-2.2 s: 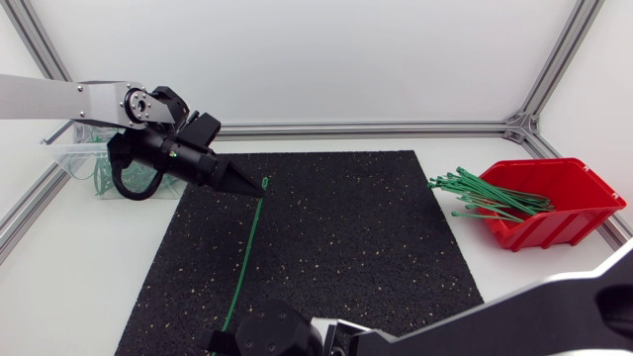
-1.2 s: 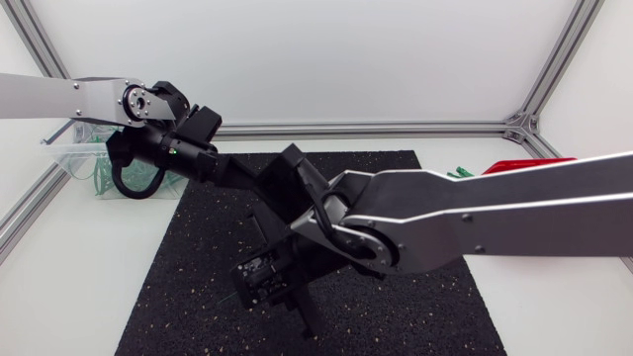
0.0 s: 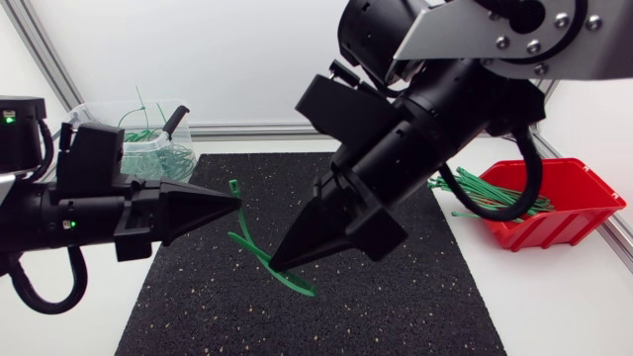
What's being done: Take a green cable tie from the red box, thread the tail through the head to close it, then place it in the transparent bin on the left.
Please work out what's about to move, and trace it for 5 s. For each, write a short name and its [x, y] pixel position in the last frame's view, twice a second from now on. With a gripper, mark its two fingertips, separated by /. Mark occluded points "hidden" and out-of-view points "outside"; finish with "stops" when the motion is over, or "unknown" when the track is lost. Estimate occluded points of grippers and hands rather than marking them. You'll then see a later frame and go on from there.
green cable tie: [270, 254] [244, 268] [243, 271] [246, 248] [254, 232] [260, 233] [265, 249] [263, 256] stops
left gripper: [241, 201]/[240, 206] [218, 198]/[217, 203] [214, 205]/[213, 210] [211, 206]/[211, 211] [220, 193]/[221, 198] [227, 191]/[228, 196] [230, 208]/[231, 213] [229, 209]/[230, 214] [226, 214]/[228, 219] [228, 221]/[229, 225] [228, 221]/[228, 225]
right gripper: [269, 264]/[273, 270] [237, 290]/[243, 298] [230, 293]/[236, 301] [229, 244]/[235, 251] [239, 216]/[245, 222] [240, 220]/[246, 226] [241, 222]/[246, 229] [232, 233]/[238, 239] [226, 230]/[231, 236] [229, 224]/[235, 229] [229, 223]/[235, 229]

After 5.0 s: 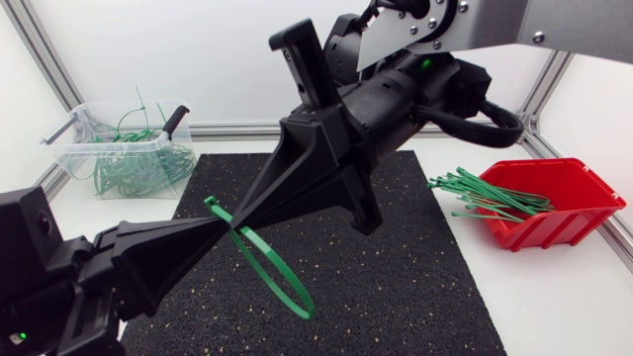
green cable tie: [262, 259] [264, 260] [265, 262] [266, 263] [264, 261] [264, 260] [265, 260] [265, 256] [267, 247] [270, 235] [263, 242]
left gripper: [228, 221]/[228, 225] [230, 222]/[231, 227] [231, 224]/[232, 229] [232, 226]/[233, 231] [231, 223]/[232, 228] [232, 222]/[233, 227] [233, 222]/[234, 227] [233, 218]/[234, 223] [239, 212]/[240, 217] [235, 208]/[237, 213] [229, 209]/[231, 214]
right gripper: [229, 223]/[235, 229] [230, 222]/[236, 227] [230, 224]/[236, 229] [230, 226]/[236, 231] [232, 226]/[238, 231] [232, 226]/[238, 231] [233, 228]/[239, 233] [235, 227]/[241, 232] [238, 215]/[243, 220] [264, 197]/[269, 202] [260, 221]/[264, 226]

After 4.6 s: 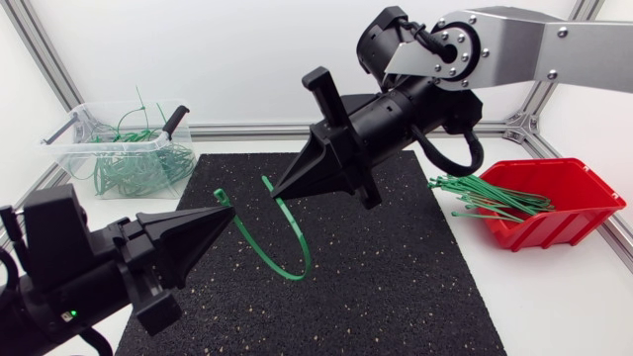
green cable tie: [271, 232] [261, 244] [264, 253] [271, 259] [268, 258] [265, 260] [266, 262] [269, 267] [269, 272] [272, 282] [272, 296]
left gripper: [233, 208]/[235, 213] [228, 210]/[229, 215] [239, 218]/[240, 223] [247, 227]/[248, 232] [243, 226]/[244, 231] [239, 228]/[240, 233] [241, 231]/[242, 236] [246, 237]/[247, 242] [248, 244]/[250, 249] [251, 249]/[253, 254] [253, 260]/[254, 265]
right gripper: [271, 194]/[275, 199] [257, 227]/[261, 232] [251, 234]/[255, 239] [249, 235]/[253, 240] [245, 236]/[249, 241] [241, 240]/[246, 245] [242, 240]/[247, 244] [243, 237]/[247, 242] [235, 239]/[244, 248] [221, 241]/[248, 268] [227, 242]/[248, 265]

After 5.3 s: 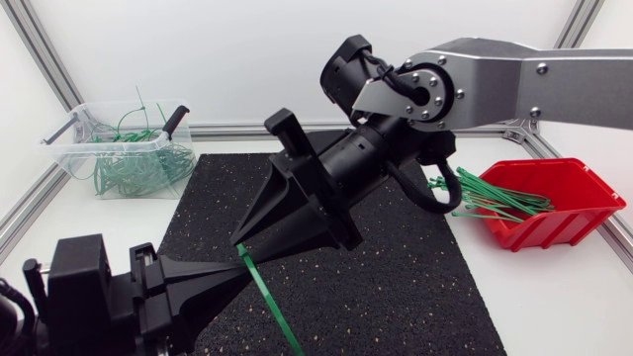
green cable tie: [272, 305] [274, 310] [274, 321] [251, 270] [228, 219] [163, 128] [86, 62] [106, 116] [119, 148] stops
left gripper: [253, 266]/[254, 272] [254, 270]/[255, 276] [255, 283]/[256, 289] [233, 239]/[234, 244] [212, 195]/[213, 200] [141, 112]/[142, 116] [67, 47]/[69, 49] [73, 56]/[98, 63] [77, 76]/[117, 84] [72, 112]/[119, 115] [56, 149]/[113, 151]
right gripper: [231, 243]/[247, 264] [233, 248]/[241, 257] [237, 260]/[240, 263] [243, 243]/[261, 253] [249, 227]/[281, 243] [256, 213]/[300, 230] [256, 214]/[301, 226] [278, 206]/[324, 215] [359, 176]/[404, 181] [493, 154]/[538, 156] [543, 186]/[595, 187]

